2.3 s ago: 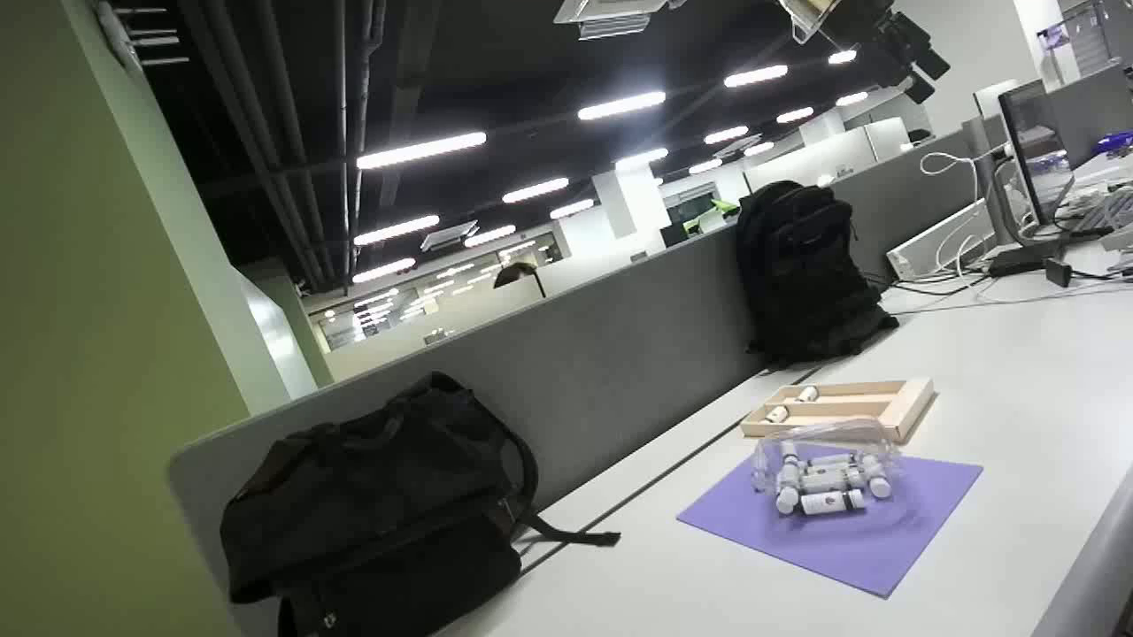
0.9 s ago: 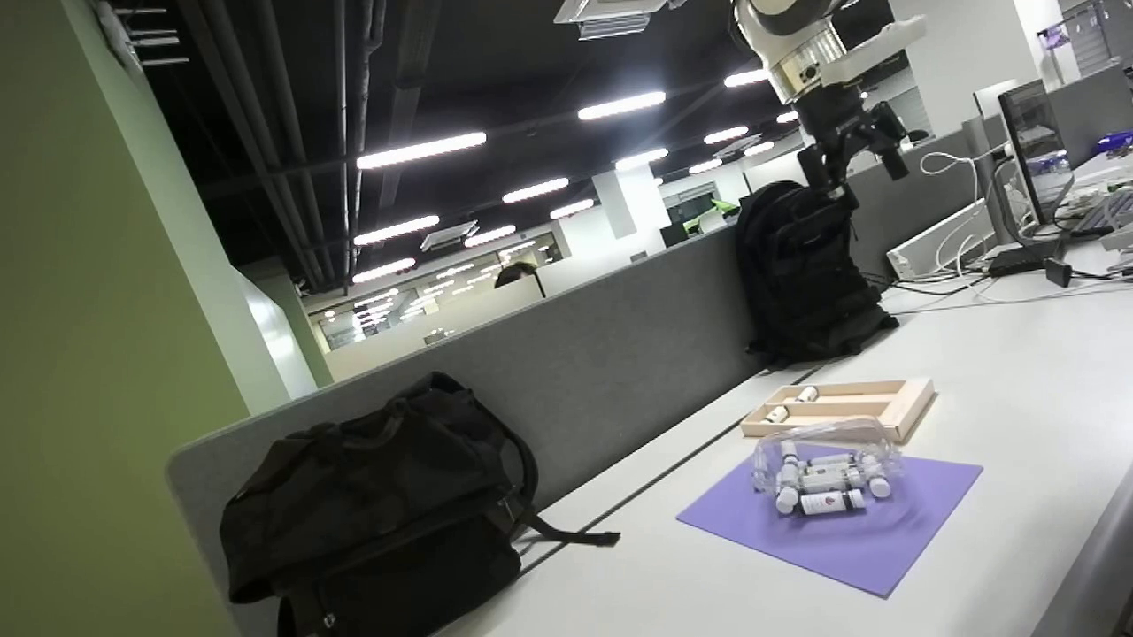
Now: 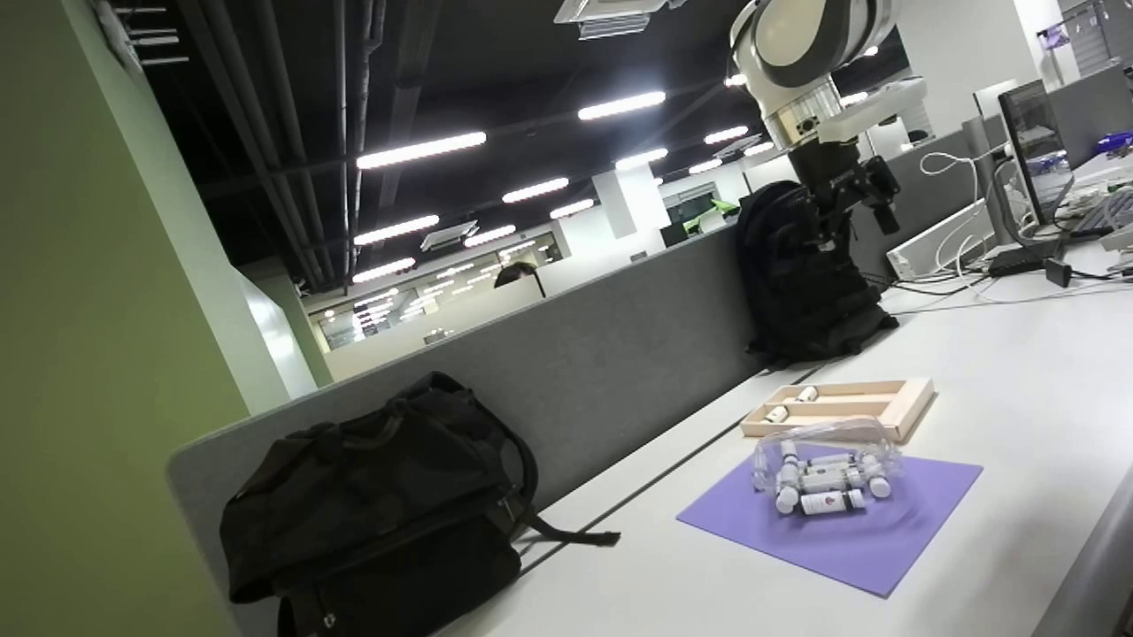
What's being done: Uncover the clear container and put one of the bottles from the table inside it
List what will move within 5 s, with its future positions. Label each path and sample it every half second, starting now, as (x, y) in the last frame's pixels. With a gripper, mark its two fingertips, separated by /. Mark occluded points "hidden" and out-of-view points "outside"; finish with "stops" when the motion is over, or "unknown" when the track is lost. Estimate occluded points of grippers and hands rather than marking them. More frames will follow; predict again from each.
gripper: (888, 235)/(843, 263) (926, 268)/(876, 277) (923, 269)/(874, 279) (856, 264)/(805, 257) (820, 272)/(772, 248) (820, 283)/(773, 256) (859, 358)/(803, 317) (901, 413)/(835, 369) (913, 423)/(845, 380) (917, 419)/(850, 381) (925, 428)/(856, 403)

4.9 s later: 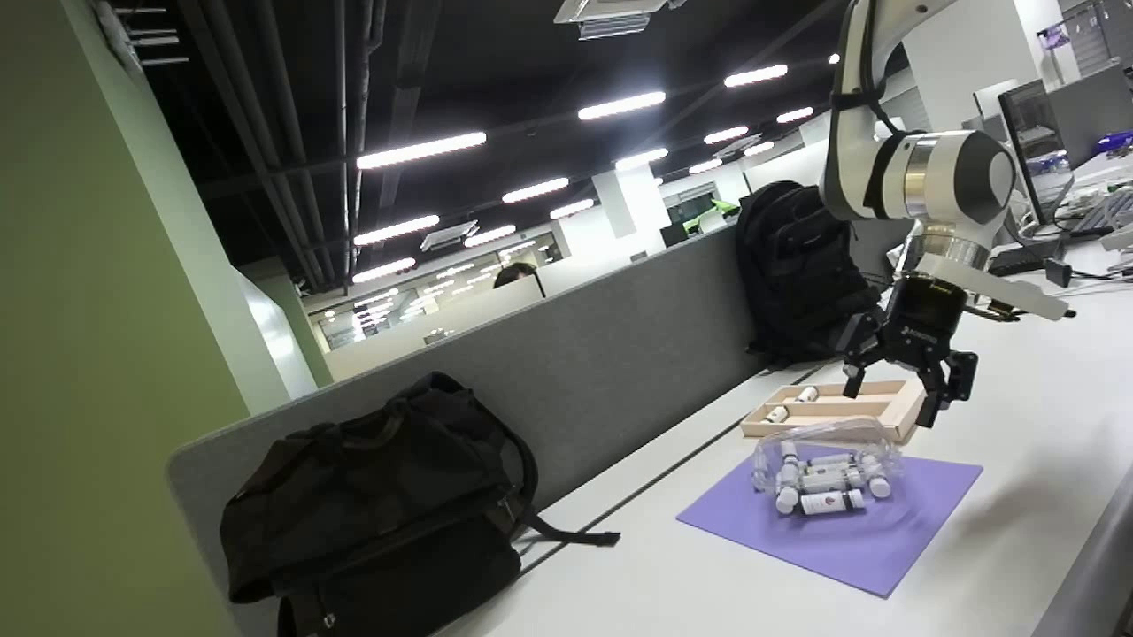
gripper: (923, 425)/(855, 399) (930, 444)/(860, 421) (916, 451)/(847, 425) (894, 446)/(828, 415) (897, 453)/(830, 420) (910, 463)/(840, 428) (908, 462)/(838, 427) (899, 457)/(831, 423) (904, 462)/(832, 429) (920, 468)/(843, 434) (912, 463)/(838, 431)

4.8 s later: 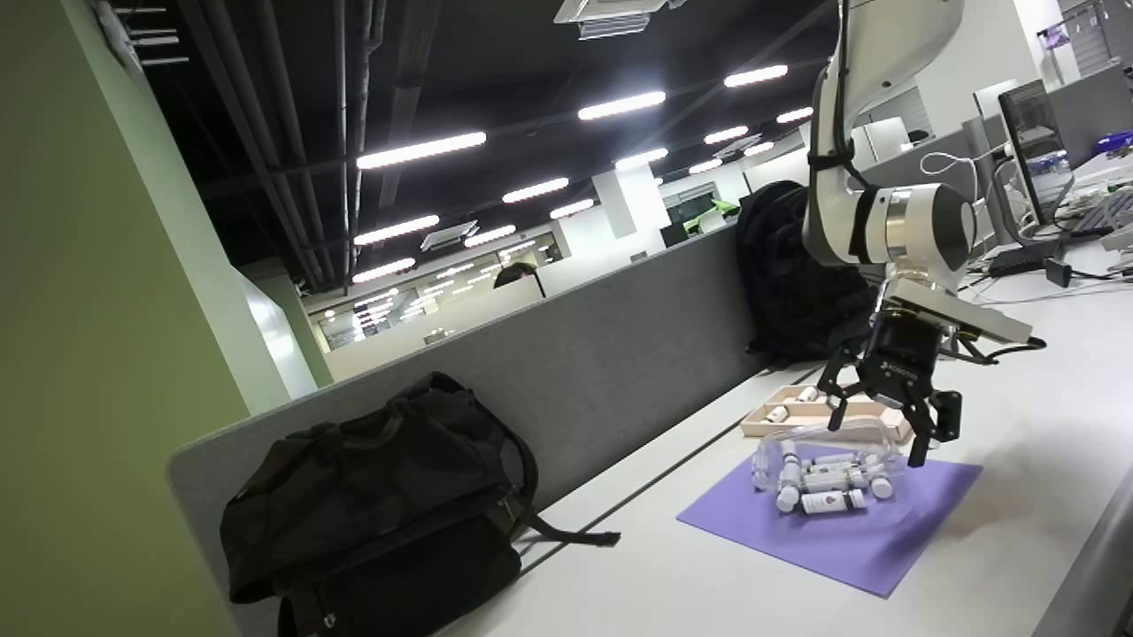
gripper: (915, 466)/(840, 432) (907, 461)/(835, 429) (896, 457)/(826, 424) (883, 450)/(818, 415) (874, 437)/(814, 399) (877, 415)/(821, 376) (882, 389)/(828, 350) (891, 393)/(836, 354) (909, 423)/(849, 385) (910, 440)/(848, 401) (898, 451)/(835, 413)

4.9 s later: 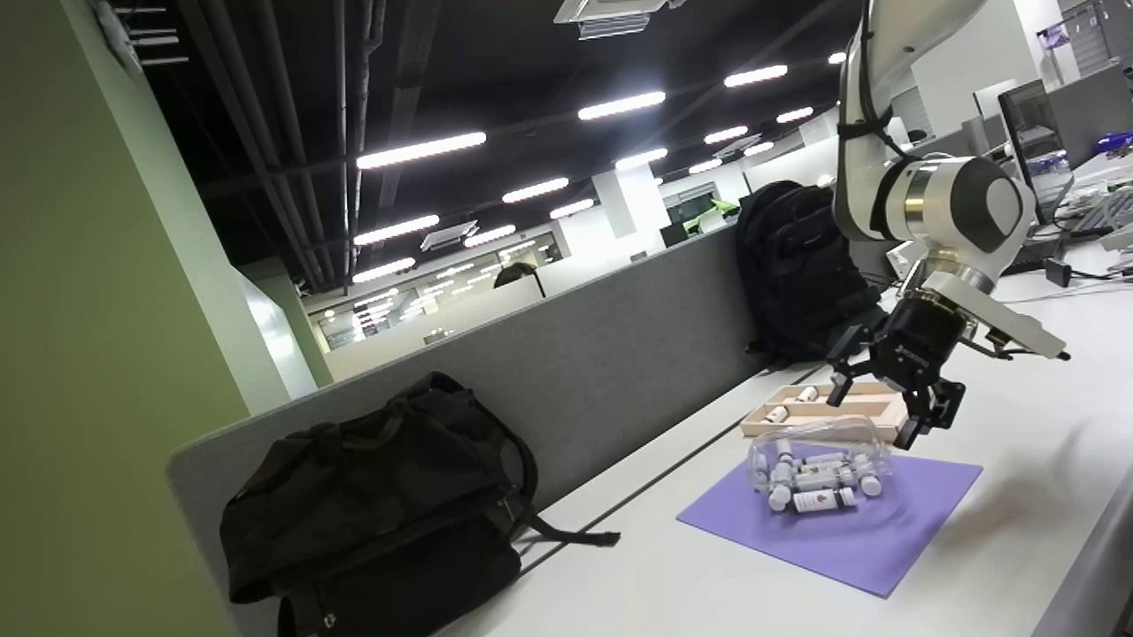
clear plastic container with hinged lid: (820, 467) (820, 467) (817, 467) (814, 467) (811, 466) (808, 464) (805, 461) (805, 457) (805, 455) stops
gripper: (901, 447)/(838, 409) (896, 462)/(830, 424) (892, 465)/(826, 429) (882, 462)/(821, 425) (870, 456)/(815, 420) (865, 448)/(814, 412) (859, 440)/(812, 407) (850, 431)/(808, 401) (845, 424)/(806, 397) (839, 409)/(802, 381) (833, 386)/(798, 358)

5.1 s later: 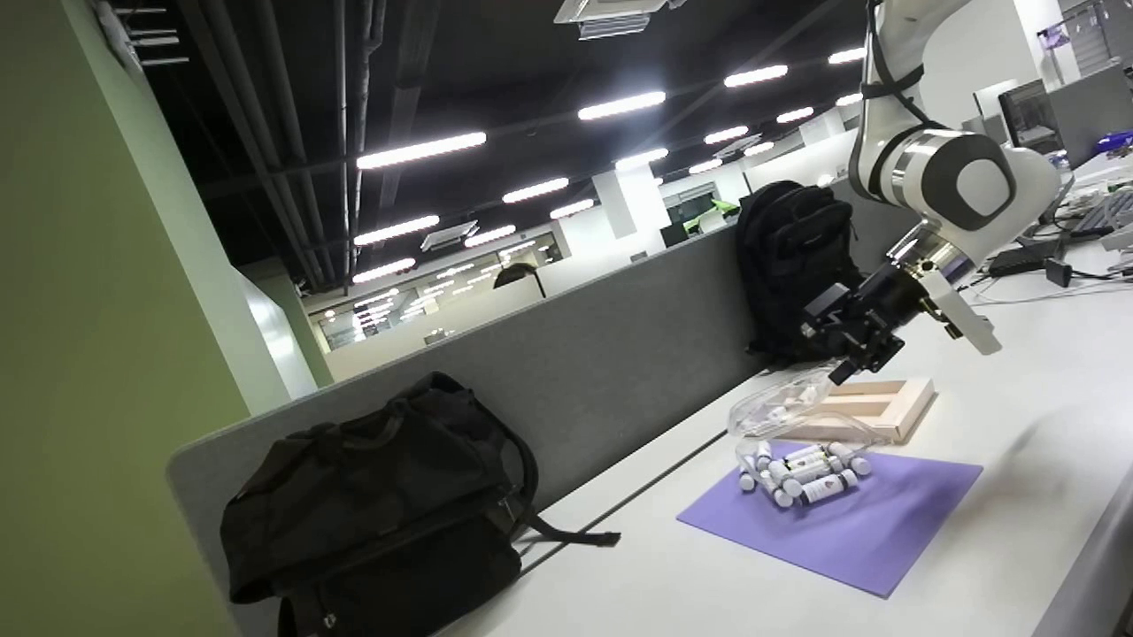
gripper: (833, 381)/(798, 354) (829, 369)/(795, 342) (811, 358)/(778, 332) (785, 340)/(752, 313) (771, 326)/(737, 298) (771, 327)/(737, 298) (770, 327)/(737, 298) (745, 351)/(705, 325) (705, 365)/(661, 349) (698, 409)/(653, 397) (717, 438)/(669, 432)

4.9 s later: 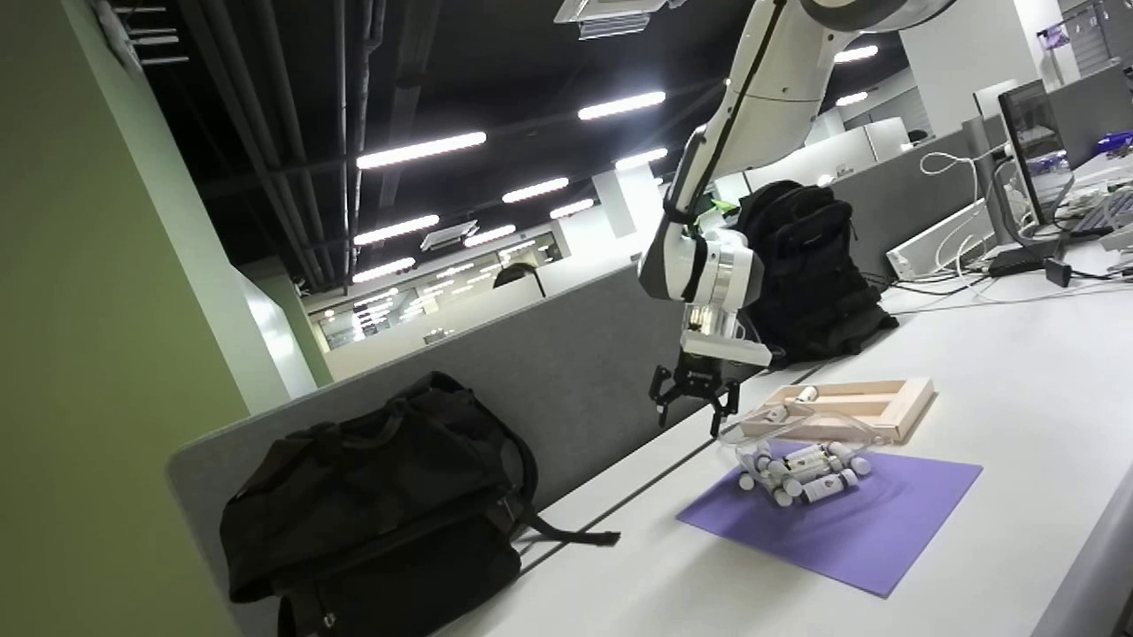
gripper: (712, 435)/(665, 428) (730, 440)/(681, 436) (736, 444)/(687, 441) (738, 457)/(687, 453) (739, 471)/(685, 467) (724, 468)/(671, 463) (703, 472)/(651, 464) (713, 470)/(663, 468) (736, 466)/(685, 468) (752, 464)/(700, 470) (753, 466)/(701, 472)

